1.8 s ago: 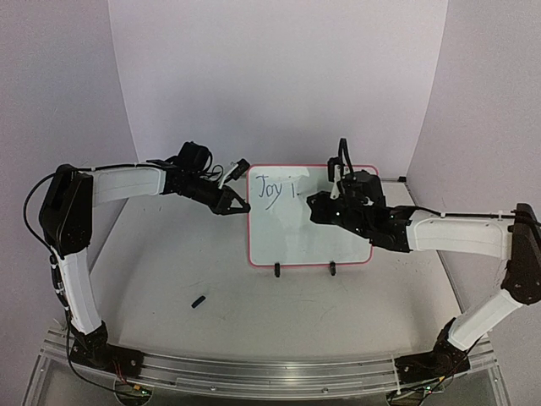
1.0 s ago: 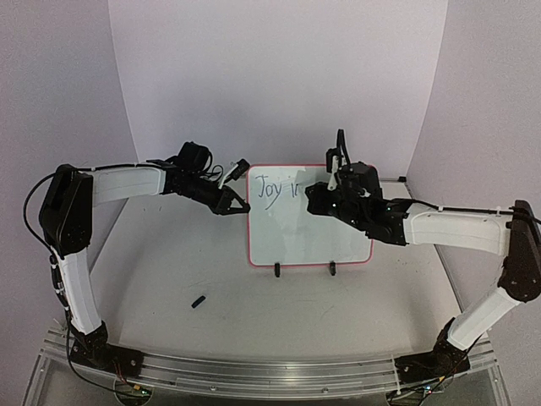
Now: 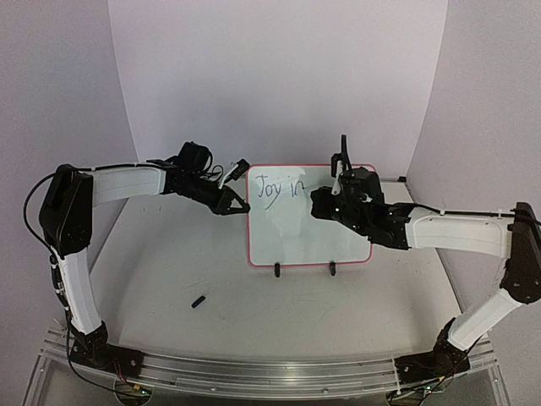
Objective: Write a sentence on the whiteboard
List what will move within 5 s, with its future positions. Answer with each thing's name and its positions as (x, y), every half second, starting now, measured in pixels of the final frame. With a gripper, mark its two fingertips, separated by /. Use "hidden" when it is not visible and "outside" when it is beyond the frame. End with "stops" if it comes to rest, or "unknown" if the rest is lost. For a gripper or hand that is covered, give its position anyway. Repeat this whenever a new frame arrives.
white marker with blue tip: (313, 195) (314, 201) (321, 195) (336, 195) (340, 197) (336, 199) (338, 198) (340, 198) (340, 197) (338, 194) (335, 193)
right gripper: (310, 195)/(313, 192) (311, 202)/(314, 199) (317, 195)/(320, 191) (333, 196)/(334, 193) (338, 198)/(338, 194) (333, 200)/(334, 197) (335, 200)/(336, 196) (336, 198)/(338, 195) (336, 198)/(338, 195) (334, 195)/(336, 192) (332, 194)/(334, 191)

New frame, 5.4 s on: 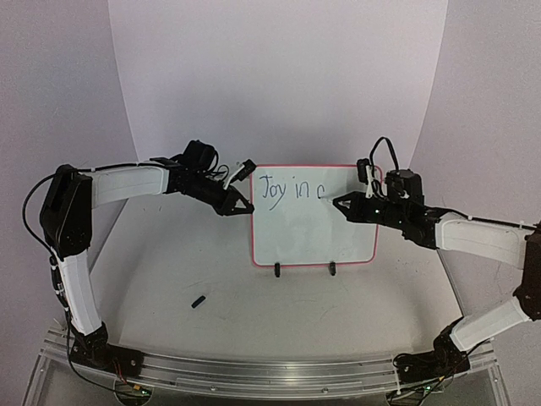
white marker with blue tip: (335, 202) (341, 195) (341, 201) (345, 198) (346, 196) (342, 194) (345, 195) (346, 197) stops
right gripper: (332, 203)/(333, 200) (337, 195)/(339, 192) (338, 202)/(339, 199) (342, 199)/(343, 195) (343, 198)/(345, 194) (340, 195)/(342, 191) (341, 197)/(343, 193) (343, 199)/(344, 195) stops

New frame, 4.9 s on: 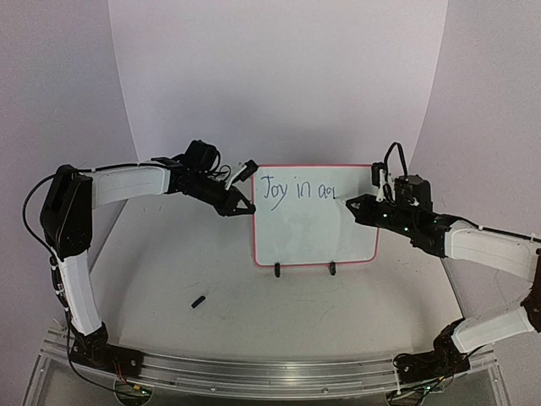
white marker with blue tip: (348, 203) (350, 194) (353, 192) (355, 199) (357, 200) (360, 196) (363, 198) stops
right gripper: (345, 205)/(347, 200) (347, 195)/(349, 191) (350, 193)/(352, 189) (352, 200)/(353, 196) (353, 201)/(355, 197) (357, 197)/(359, 194) (360, 199)/(362, 195) stops

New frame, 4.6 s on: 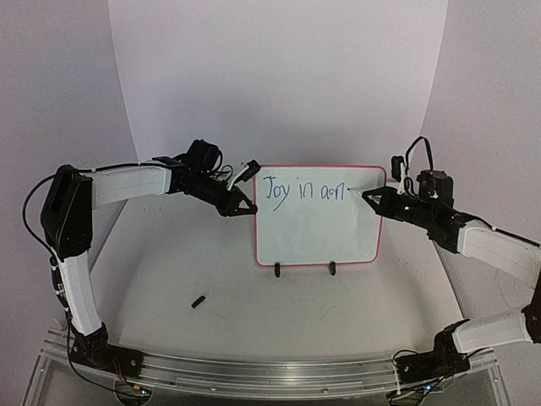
white marker with blue tip: (364, 195) (365, 194) (365, 193) (366, 189) (365, 184) (354, 181) (354, 181) (357, 194) (362, 192) (368, 191) (372, 197)
right gripper: (362, 195)/(363, 192) (362, 195)/(363, 191) (362, 194)/(364, 190) (363, 190)/(364, 187) (362, 186)/(364, 181) (352, 182)/(353, 178) (352, 183)/(353, 178) (354, 196)/(355, 191) (359, 193)/(360, 189) (365, 192)/(366, 188) (370, 198)/(370, 194)

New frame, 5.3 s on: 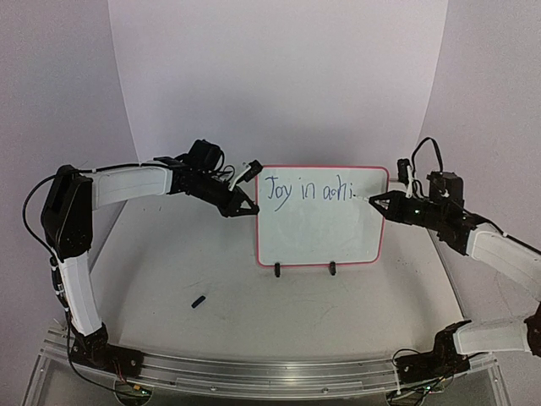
white marker with blue tip: (371, 200) (372, 198) (372, 200) (373, 202) (373, 202) (376, 196) (379, 191) (380, 196) (380, 201) (379, 198) (378, 194)
right gripper: (369, 201)/(369, 198) (369, 199)/(370, 195) (369, 201)/(371, 197) (369, 202)/(371, 199) (370, 203)/(372, 199) (373, 197)/(375, 194) (376, 192)/(378, 189) (377, 197)/(379, 194) (378, 202)/(379, 197) (377, 198)/(379, 194) (376, 195)/(378, 191)

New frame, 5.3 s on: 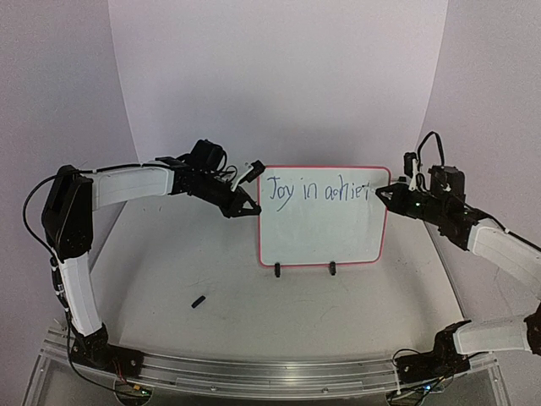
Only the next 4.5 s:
white marker with blue tip: (378, 192) (382, 191) (385, 195) (386, 197) (386, 197) (384, 195) (382, 202) (385, 198) (389, 193) (388, 200)
right gripper: (375, 193)/(377, 189) (380, 192)/(381, 189) (383, 196)/(384, 192) (383, 197)/(385, 194) (383, 197)/(385, 194) (381, 196)/(383, 192) (380, 203)/(381, 199) (383, 199)/(384, 195) (386, 193)/(388, 189) (385, 201)/(387, 198)

